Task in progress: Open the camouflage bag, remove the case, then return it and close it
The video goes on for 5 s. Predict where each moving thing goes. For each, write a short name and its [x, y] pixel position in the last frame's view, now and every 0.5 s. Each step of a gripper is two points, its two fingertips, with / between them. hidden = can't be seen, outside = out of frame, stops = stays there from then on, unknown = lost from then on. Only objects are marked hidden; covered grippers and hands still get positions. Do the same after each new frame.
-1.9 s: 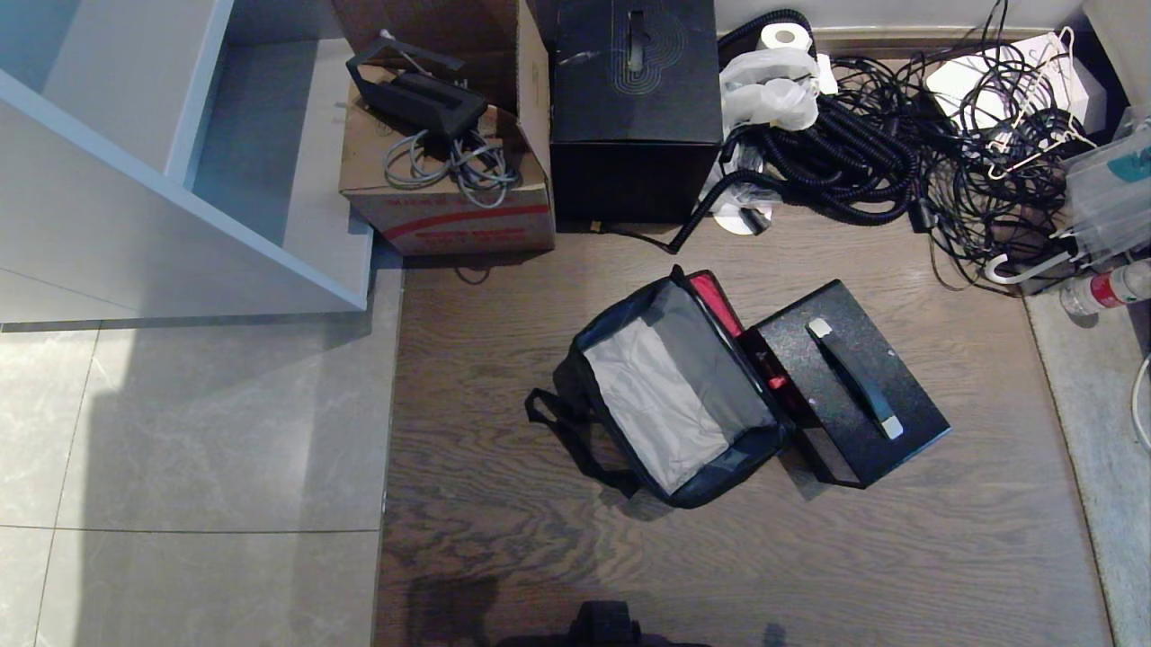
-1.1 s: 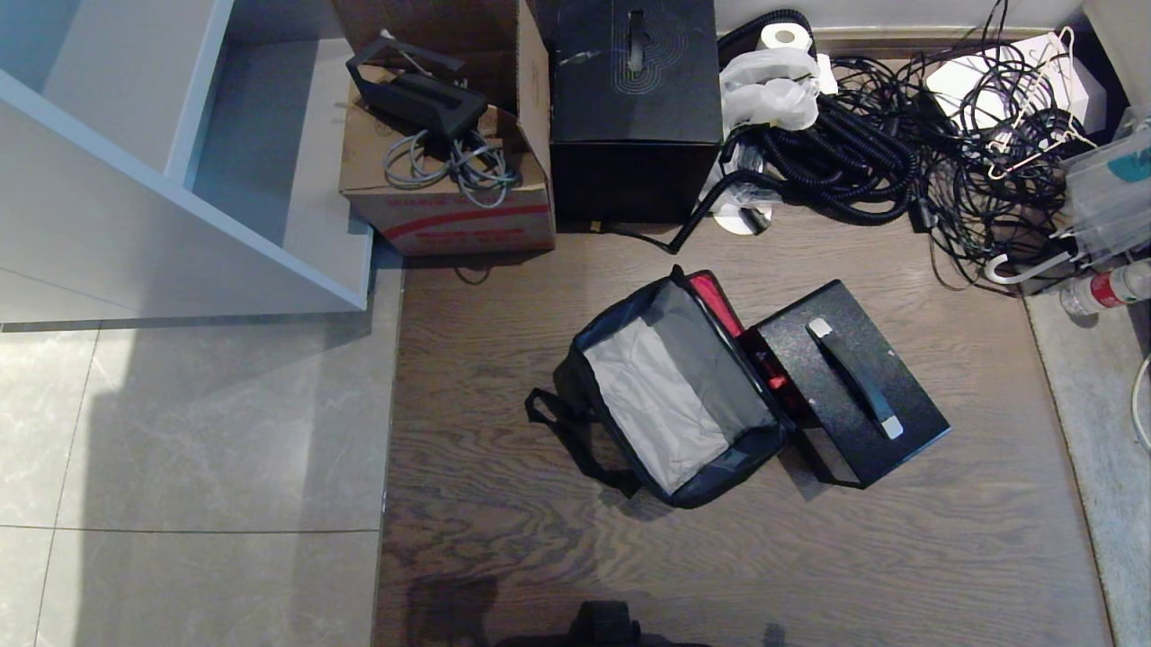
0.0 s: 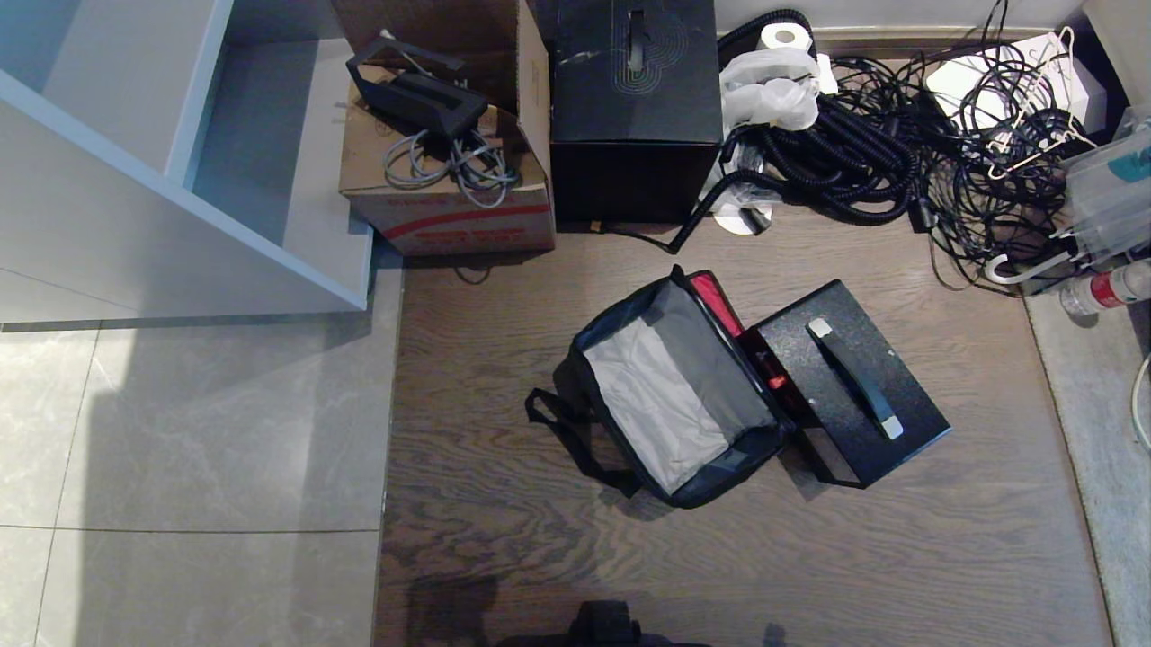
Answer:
robot's right gripper: outside outside outside [1023, 415]/[1025, 416] [852, 356]/[854, 356] [826, 390]/[852, 387] [840, 386]/[897, 366] [846, 393]/[920, 363] [829, 388]/[901, 357] [854, 375]/[926, 341] [891, 354]/[965, 321]

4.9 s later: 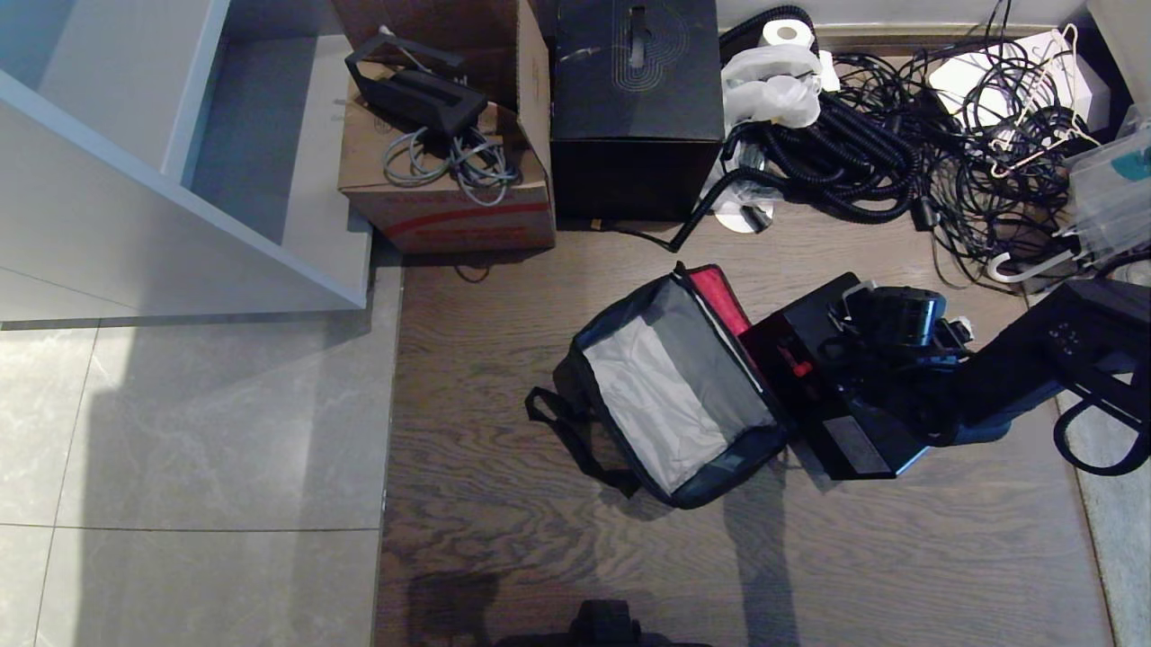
black case with handle: [845, 376] [849, 372] [849, 372] [850, 373] [858, 357] [867, 328] [857, 324] [801, 328] [746, 368] [717, 381] [705, 381]
robot's right gripper: [891, 357]/[965, 324] [899, 345]/[972, 315] [906, 354]/[974, 321] [904, 354]/[930, 342] [919, 322]/[928, 318] [969, 286]/[979, 281] [941, 279]/[953, 273] [870, 274]/[882, 268] [809, 315]/[819, 309] [774, 335]/[783, 328] [763, 331]/[772, 324]

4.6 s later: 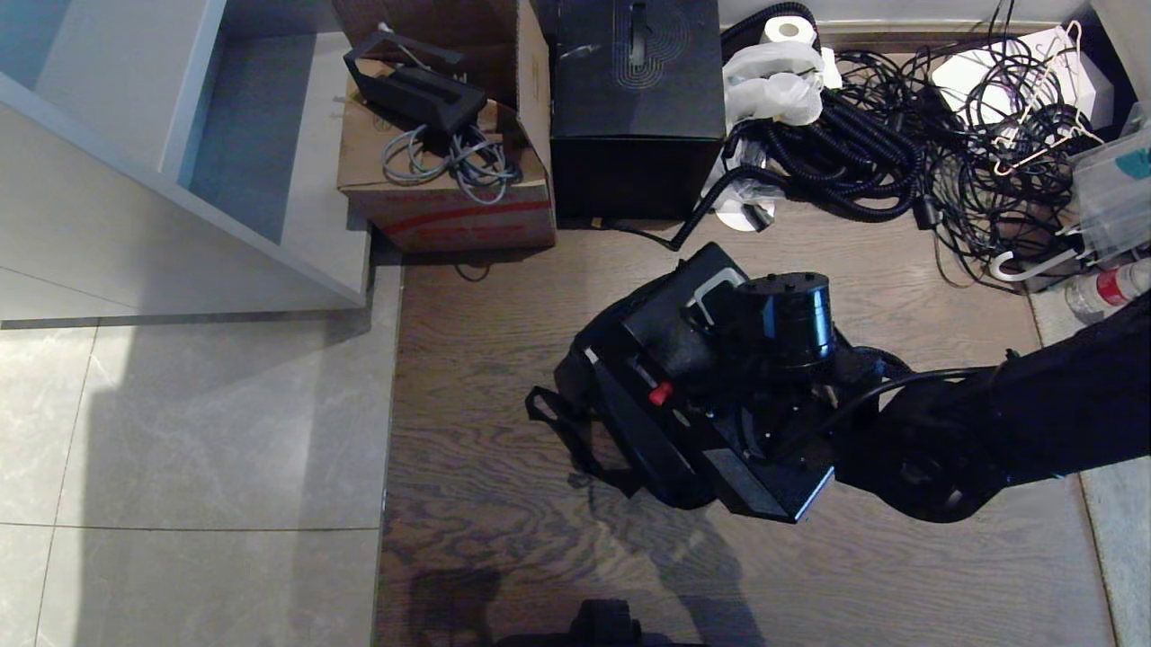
black case with handle: [712, 383] [703, 381] [689, 376] [687, 391] [696, 397] [695, 402] [693, 406] [690, 403] [683, 399] stops
robot's right gripper: [769, 335]/[779, 329] [763, 328]/[772, 322] [743, 329]/[752, 322] [739, 348]/[748, 341] [754, 354]/[763, 348] [756, 360]/[765, 354] [745, 372]/[753, 366] [739, 363]/[747, 357] [731, 355]/[739, 350] [719, 360]/[726, 355] [712, 361]/[720, 357]

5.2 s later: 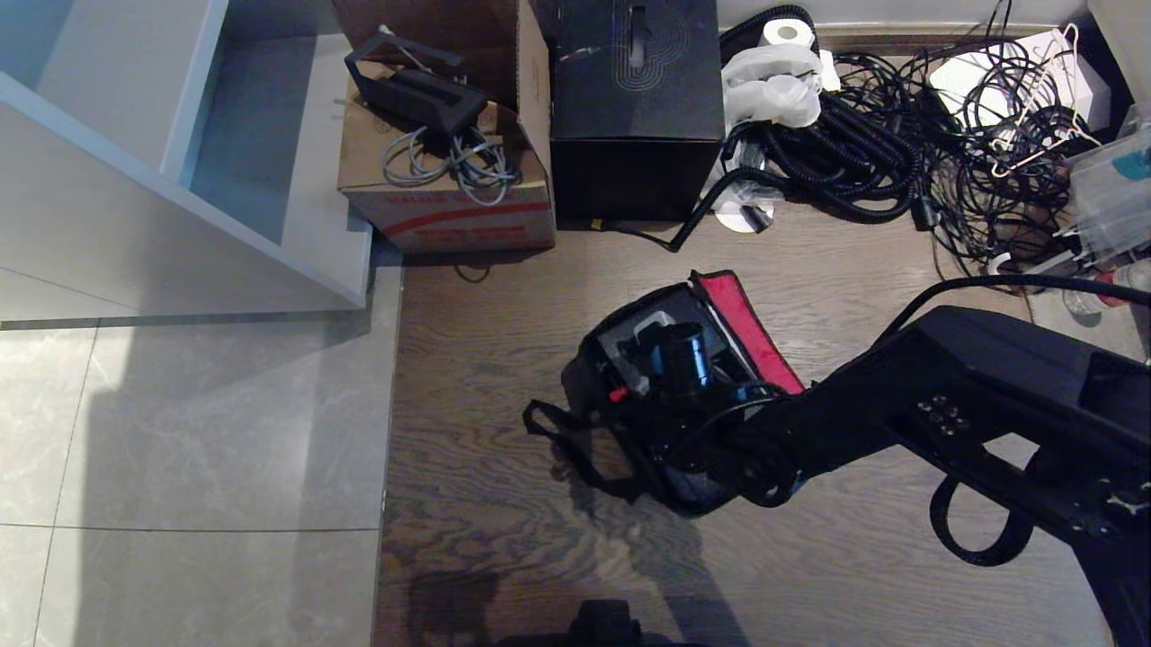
robot's right gripper: [705, 367]/[721, 357] [703, 387]/[748, 356] [718, 422]/[780, 380] [678, 505]/[745, 473] [666, 527]/[727, 488] [670, 549]/[729, 507] [658, 541]/[717, 501] [659, 551]/[716, 508] [658, 554]/[713, 510] [665, 539]/[704, 509] [677, 508]/[679, 508]

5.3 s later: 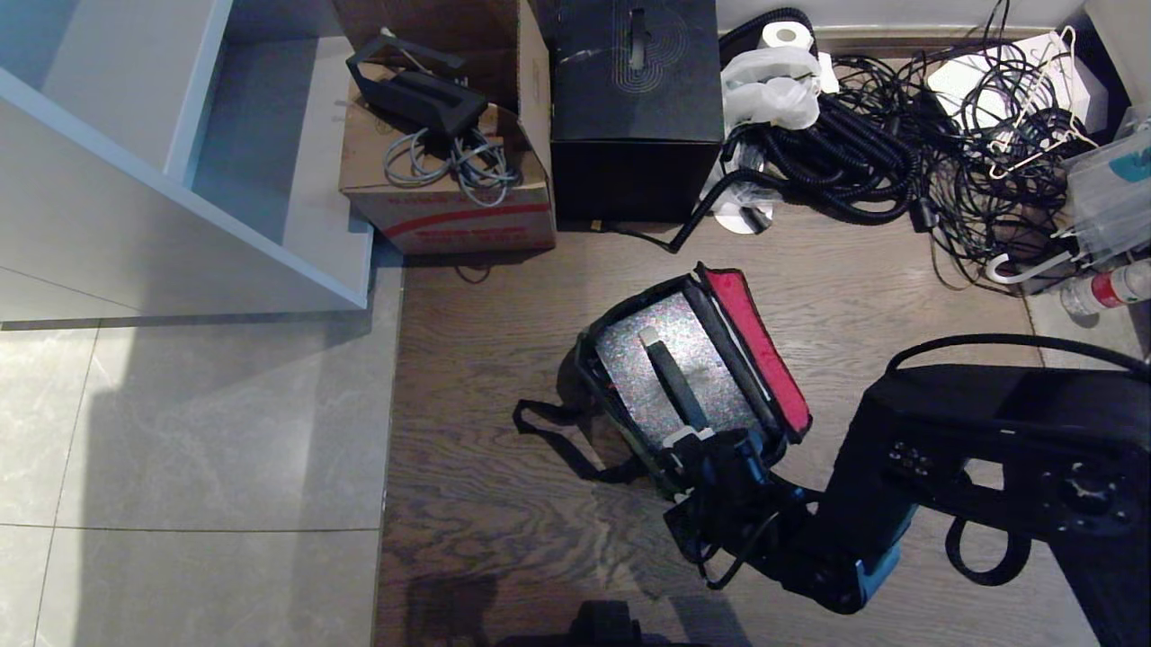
black case with handle: [678, 390] [693, 379] [700, 372] stops
camouflage bag with red-lined lid: [683, 388] [696, 372] [702, 364] stops
robot's right gripper: [690, 503]/[691, 502] [755, 461]/[756, 460] [756, 461]/[760, 457] [740, 496]/[766, 460] [662, 475]/[706, 440] [623, 455]/[680, 429] [597, 436]/[656, 413] [601, 442]/[661, 414] [599, 439]/[658, 412] [605, 442]/[664, 414] [603, 450]/[662, 422]

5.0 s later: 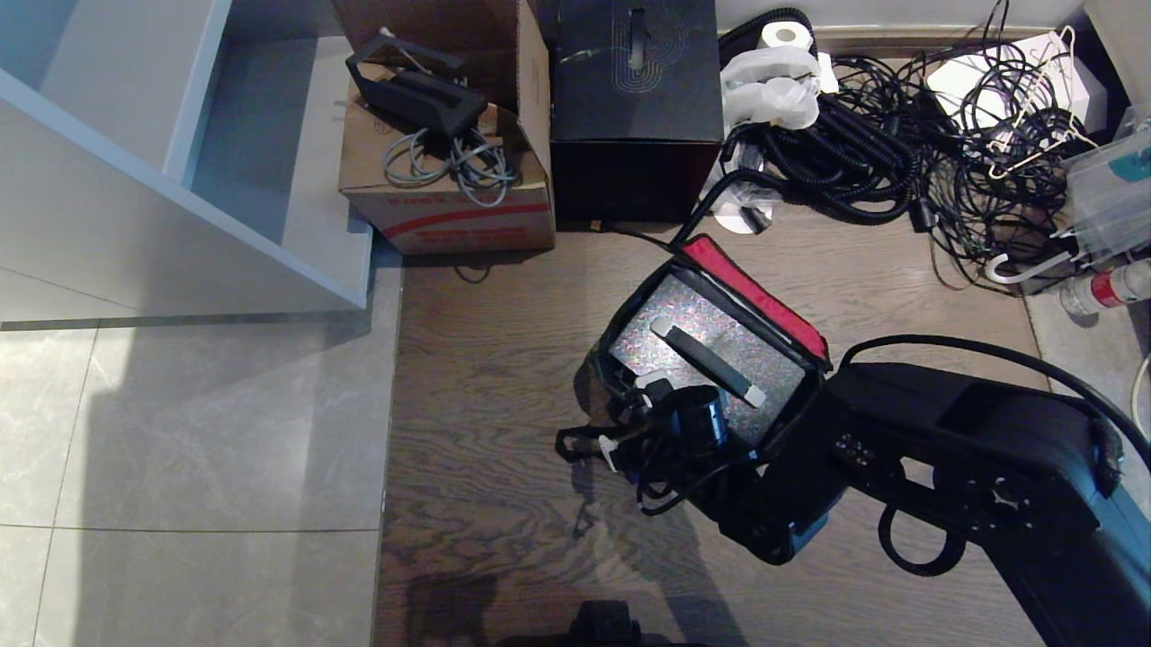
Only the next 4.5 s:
robot's right gripper: [603, 450]/[662, 422] [605, 448]/[664, 420] [614, 445]/[660, 424] [635, 424]/[637, 423] [651, 402]/[653, 401] [665, 419]/[667, 417] [656, 446]/[658, 445] [651, 440]/[653, 439] [651, 448]/[656, 445] [634, 453]/[671, 427]

